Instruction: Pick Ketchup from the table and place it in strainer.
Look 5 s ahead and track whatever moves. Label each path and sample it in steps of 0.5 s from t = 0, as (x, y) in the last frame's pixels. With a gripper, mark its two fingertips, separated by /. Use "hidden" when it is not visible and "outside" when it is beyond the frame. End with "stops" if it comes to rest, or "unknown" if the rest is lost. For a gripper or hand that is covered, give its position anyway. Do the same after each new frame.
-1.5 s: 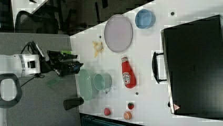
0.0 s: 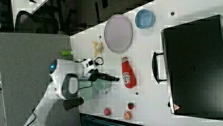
red ketchup bottle: (128, 73) (128, 74) (129, 75) (128, 77) (125, 78) (94, 73) (74, 73) (76, 81) (79, 88) (84, 88) (89, 88)
black robot gripper: (119, 79)/(114, 79) (126, 77)/(120, 76) (133, 74)/(125, 74) (134, 74)/(126, 74) (131, 76)/(123, 75) (101, 71)/(94, 71) (80, 71)/(74, 72) (82, 79)/(76, 80) (84, 88)/(79, 88) (83, 86)/(78, 87) (83, 85)/(78, 85)

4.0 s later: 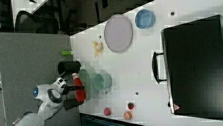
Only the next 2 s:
red ketchup bottle: (79, 88) (84, 88) (89, 88) stops
black robot gripper: (84, 88)/(79, 88) (83, 86)/(78, 87) (83, 85)/(78, 85) (87, 80)/(80, 73) (91, 75)/(83, 61)

